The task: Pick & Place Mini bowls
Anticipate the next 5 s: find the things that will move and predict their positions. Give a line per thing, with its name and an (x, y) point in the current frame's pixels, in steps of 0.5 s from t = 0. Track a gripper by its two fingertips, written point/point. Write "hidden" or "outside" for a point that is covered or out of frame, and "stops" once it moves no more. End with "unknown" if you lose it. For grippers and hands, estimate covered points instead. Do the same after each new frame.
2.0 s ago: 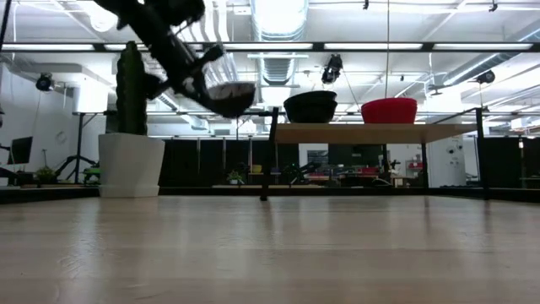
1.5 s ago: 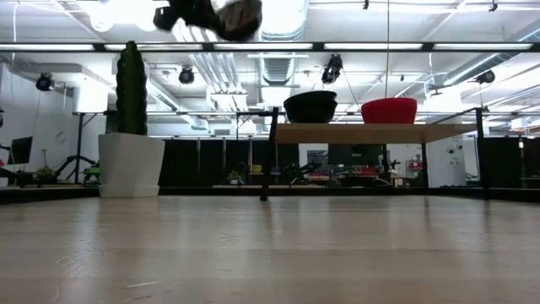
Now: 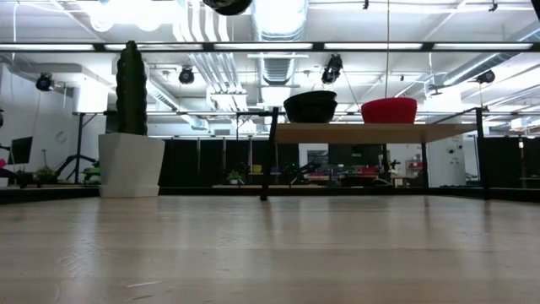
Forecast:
black mini bowl: (228, 0) (229, 1) (229, 0) (249, 7) (283, 33) (303, 69) (310, 95) (308, 97) stops
robot's right gripper: outside outside outside outside (303, 27)/(303, 27) (322, 63)/(322, 63) (328, 88)/(328, 88) (326, 100)/(327, 100) (317, 93)/(326, 98) (315, 85)/(320, 89) (277, 52)/(277, 52)

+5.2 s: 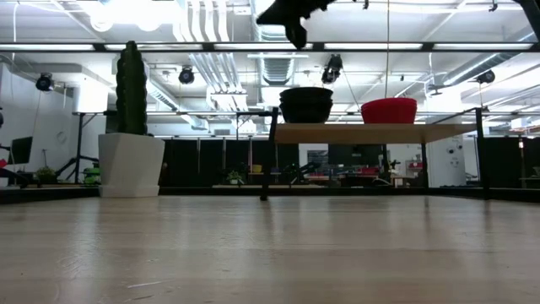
robot's left gripper: outside outside outside outside (144, 6)/(144, 5) (133, 16)/(133, 15) (128, 29)/(127, 28) (133, 44)/(132, 43) (138, 78)/(138, 77) (139, 89)/(139, 89) (139, 90)/(139, 89)
robot's right gripper: (259, 23)/(259, 23) outside outside outside (371, 26)/(371, 26) (398, 31)/(398, 32) (416, 41)/(416, 41) (421, 60)/(421, 60) (421, 66)/(421, 66) stops

